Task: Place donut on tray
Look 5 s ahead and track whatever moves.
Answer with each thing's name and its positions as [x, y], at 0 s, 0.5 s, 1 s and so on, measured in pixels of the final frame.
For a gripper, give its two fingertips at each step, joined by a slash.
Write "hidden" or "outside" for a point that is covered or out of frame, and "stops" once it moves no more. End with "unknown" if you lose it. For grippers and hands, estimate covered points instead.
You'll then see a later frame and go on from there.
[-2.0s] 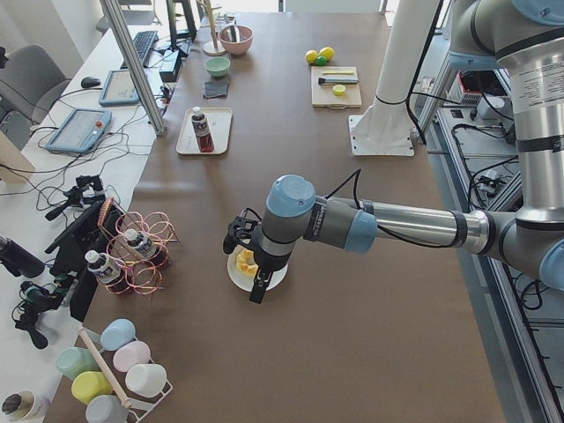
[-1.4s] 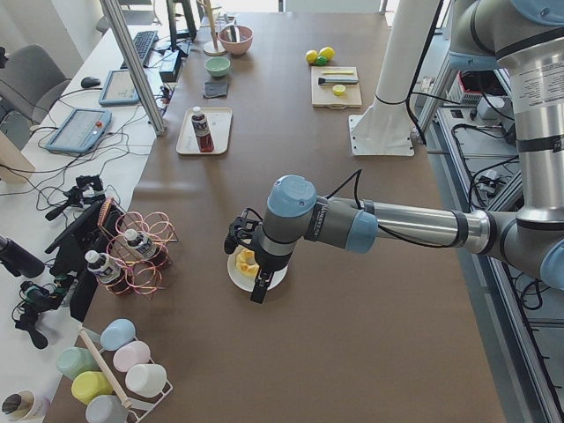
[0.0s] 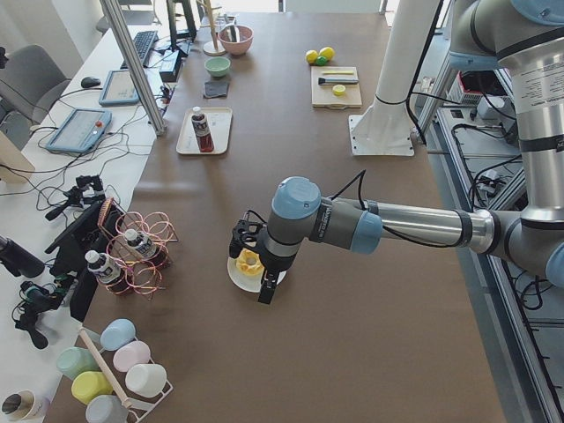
white round plate: [257, 265] [257, 265] [257, 265] [257, 265] [257, 265] [257, 265] [256, 263] [253, 259] [251, 250] [250, 204] [249, 158]
right gripper: [264, 303]/[265, 297] [269, 308]/[270, 302] [274, 314]/[276, 307] [274, 316]/[276, 309] [261, 311]/[262, 304] [248, 306]/[249, 298] [243, 301]/[244, 294] [245, 296]/[245, 290] [246, 285]/[247, 281] [251, 233]/[253, 230] [255, 180]/[258, 179]

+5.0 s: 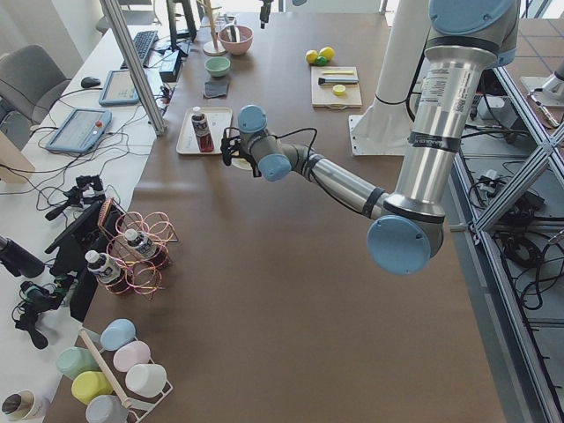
white round plate: [249, 155] [257, 119] [263, 108] [268, 99] [274, 90] [274, 88] [275, 86] [272, 89] [254, 96] [230, 104] [205, 112]
yellow glazed donut: hidden [256, 116] [260, 108] [266, 99] [271, 90] [272, 88] [272, 87] [267, 90] [250, 96] [226, 103] [202, 110]
right gripper: [256, 177]/[258, 175] [269, 133]/[274, 132] [276, 121]/[282, 120] [282, 112]/[289, 110] [289, 102]/[296, 99] [289, 100]/[297, 97] [289, 98]/[298, 95] [292, 106]/[300, 102] [293, 110]/[301, 106] stops
left gripper: [262, 28]/[266, 24] [265, 50]/[270, 45] [270, 60]/[276, 54] [275, 68]/[281, 63] [281, 76]/[287, 72] [282, 76]/[288, 73] [283, 76]/[289, 73] [280, 77]/[285, 75] [265, 85]/[270, 83] [244, 96]/[249, 94] [223, 107]/[228, 105]

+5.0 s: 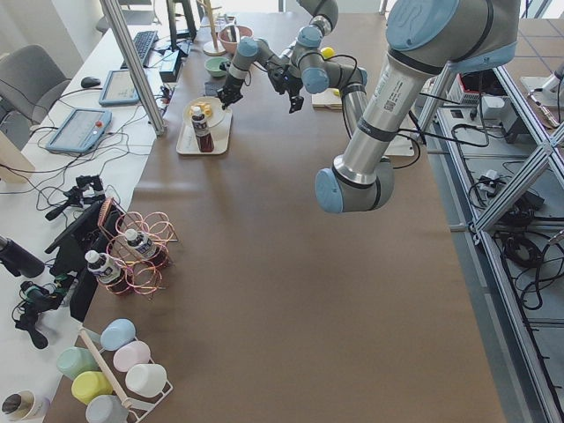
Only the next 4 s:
yellow glazed donut: [201, 110] [200, 115] [199, 121] stops
right gripper: [292, 113]/[300, 108] [290, 114]/[298, 109] [288, 114]/[296, 110] [270, 121]/[278, 117] [258, 159]/[261, 155] [249, 208]/[246, 203] [243, 252]/[236, 248] [245, 278]/[238, 275] [248, 281]/[241, 279]
left gripper: [222, 108]/[227, 106] [218, 110]/[227, 109] [215, 112]/[228, 111] [211, 83]/[226, 82] outside outside outside outside outside

